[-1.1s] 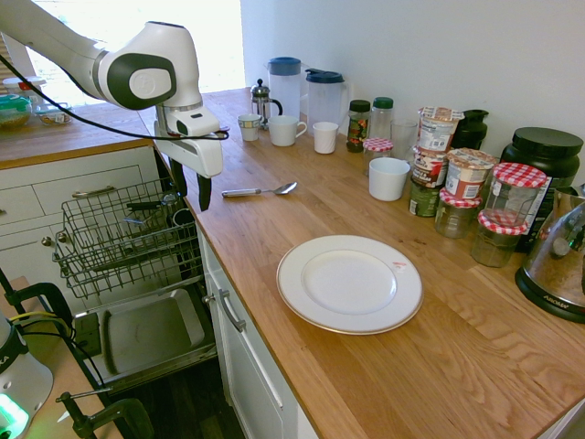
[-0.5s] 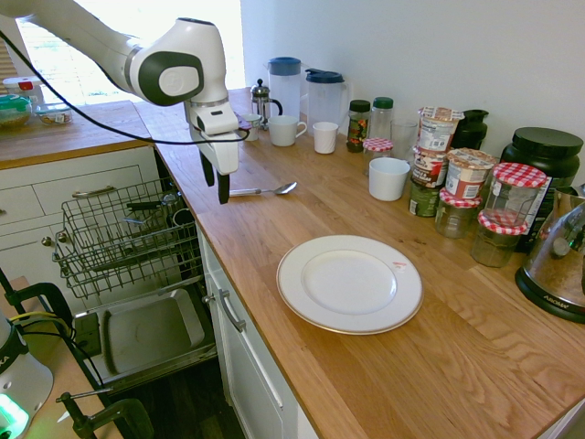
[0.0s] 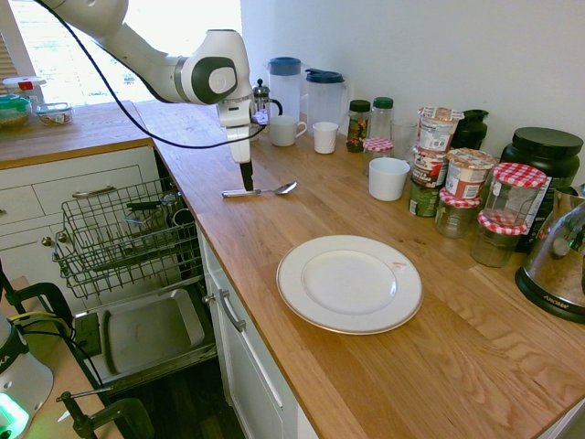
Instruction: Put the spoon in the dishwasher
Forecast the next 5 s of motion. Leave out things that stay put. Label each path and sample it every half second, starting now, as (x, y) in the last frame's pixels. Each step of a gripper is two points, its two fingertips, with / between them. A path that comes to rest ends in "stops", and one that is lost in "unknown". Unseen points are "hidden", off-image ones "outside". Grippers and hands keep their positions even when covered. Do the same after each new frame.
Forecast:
metal spoon: (261, 190) (261, 190) (261, 190) (261, 190) (261, 191) (230, 172) (182, 168) (123, 179) (114, 195) (119, 222) (126, 251)
gripper: (249, 188)/(248, 174) (256, 197)/(258, 183) (257, 199)/(259, 186) (259, 197)/(261, 188) (261, 195)/(261, 191) (246, 174)/(246, 173) (168, 158)/(168, 158) (123, 179)/(123, 178) (119, 195)/(119, 195) (111, 229)/(111, 228) (129, 251)/(129, 250)

